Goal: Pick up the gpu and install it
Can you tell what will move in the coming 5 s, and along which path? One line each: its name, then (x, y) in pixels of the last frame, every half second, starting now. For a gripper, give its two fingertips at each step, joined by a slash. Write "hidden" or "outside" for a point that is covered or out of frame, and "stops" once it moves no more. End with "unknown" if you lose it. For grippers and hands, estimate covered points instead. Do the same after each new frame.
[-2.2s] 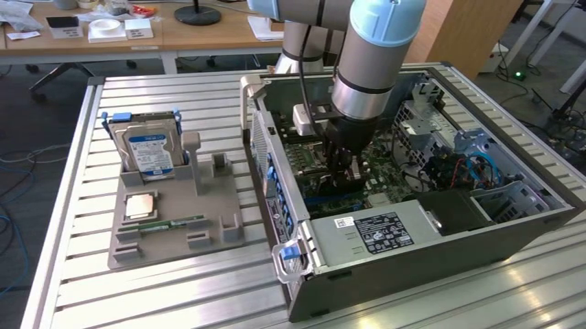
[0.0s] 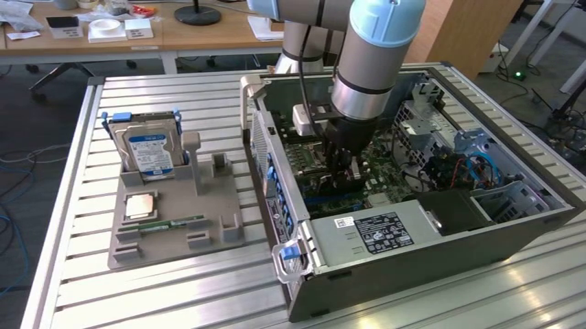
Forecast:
gripper: (330, 181)/(334, 192) (330, 179)/(335, 189) (332, 173)/(336, 184) (333, 169)/(338, 180) (333, 169)/(338, 180) (333, 170)/(337, 181) (332, 174)/(336, 184) stops

